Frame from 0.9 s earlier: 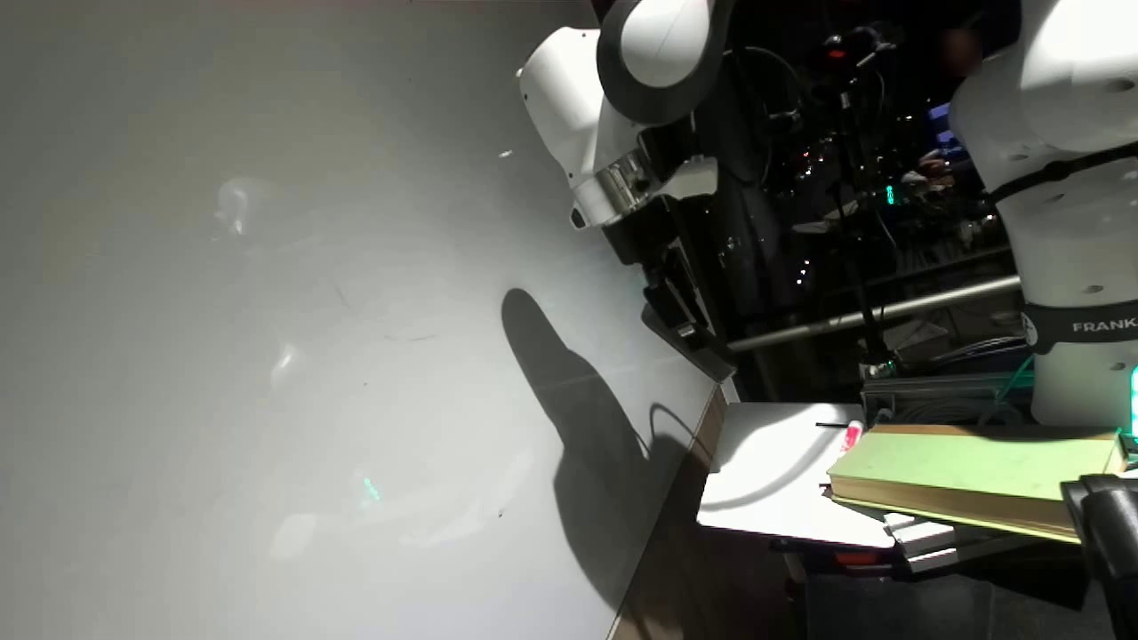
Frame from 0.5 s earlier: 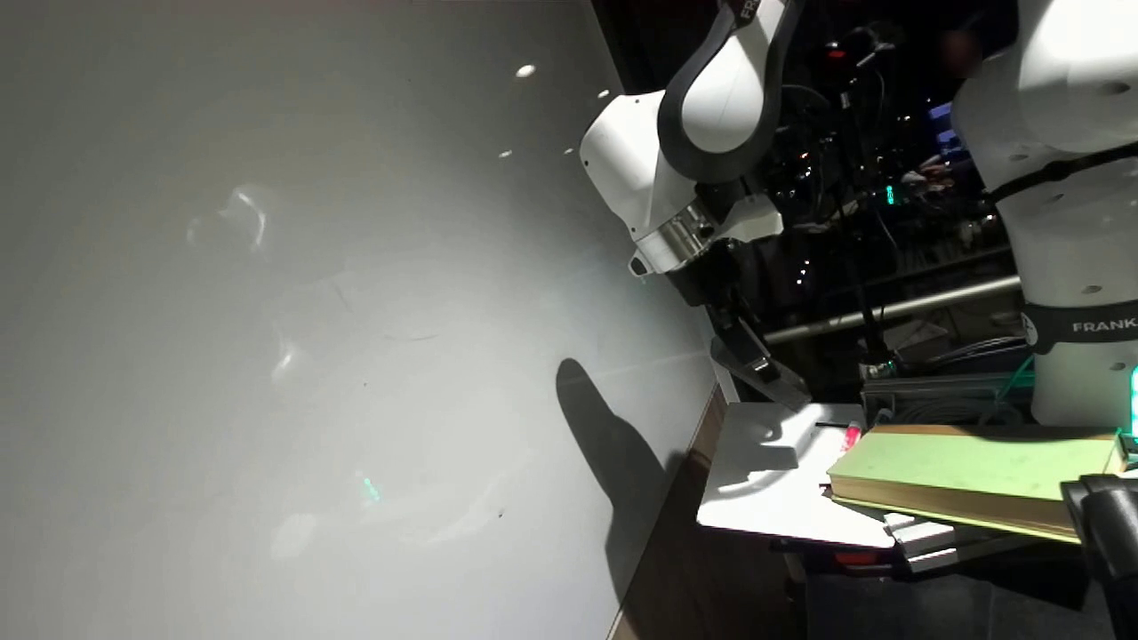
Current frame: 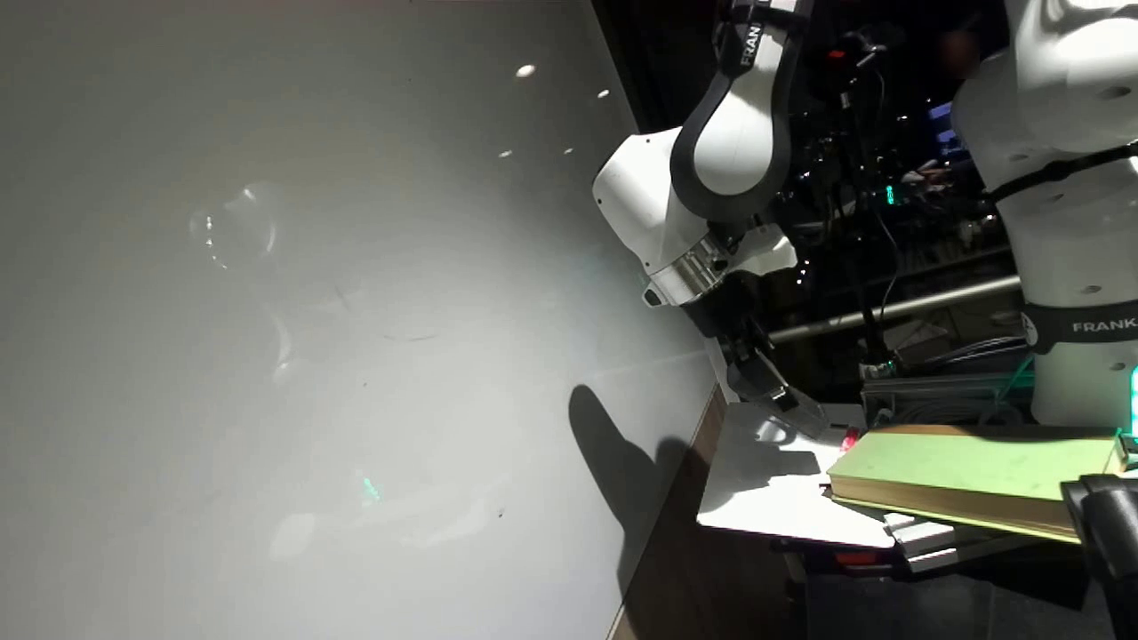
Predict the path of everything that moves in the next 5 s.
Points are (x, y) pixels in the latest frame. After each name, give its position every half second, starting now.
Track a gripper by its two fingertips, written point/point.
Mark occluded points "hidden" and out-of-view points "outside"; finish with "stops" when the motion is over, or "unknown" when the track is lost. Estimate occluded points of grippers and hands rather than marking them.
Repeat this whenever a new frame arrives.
black whiteboard eraser: (779, 400) (759, 412) (754, 421) (750, 431) (751, 439) (752, 447) (752, 452) (752, 452) (752, 452) (751, 452) (740, 446)
gripper: (783, 386)/(790, 406) (765, 401)/(767, 421) (760, 414)/(761, 435) (759, 417)/(760, 439) (756, 408)/(757, 444) (748, 409)/(749, 445) (724, 415)/(725, 451) (719, 421)/(719, 457) (722, 428)/(723, 463) (718, 440)/(719, 461) (709, 436)/(709, 457)

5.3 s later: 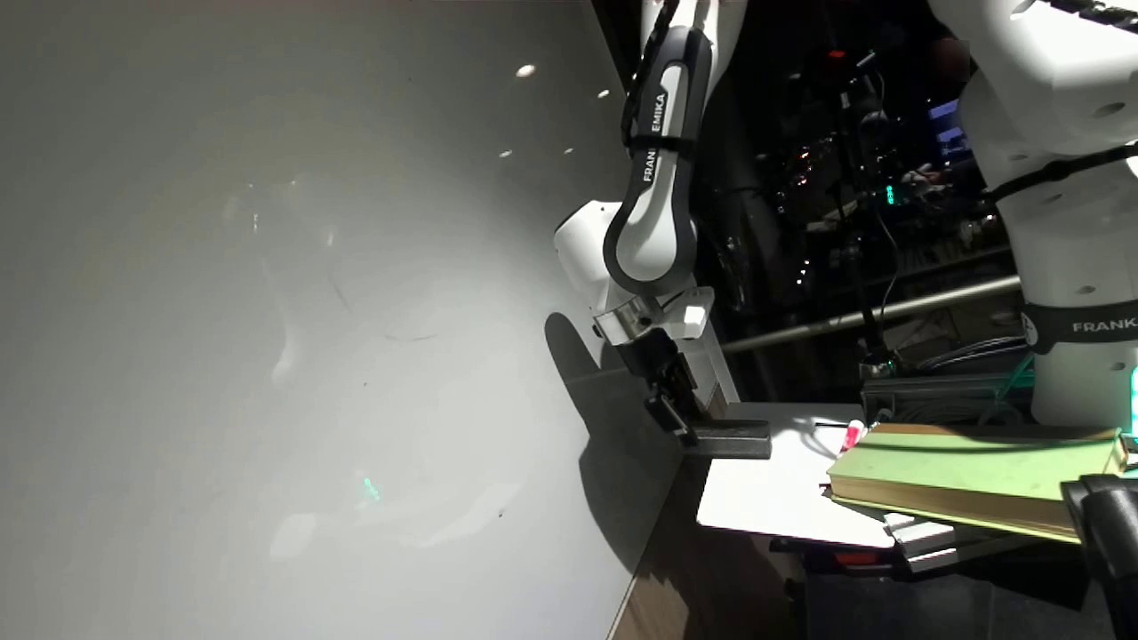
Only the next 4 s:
gripper: (697, 423)/(693, 442) (717, 413)/(709, 433) (715, 427)/(707, 449) (714, 425)/(705, 453) (708, 417)/(694, 454) (679, 371)/(668, 404) (661, 292)/(654, 304) (670, 278)/(667, 286) (670, 278)/(667, 286)

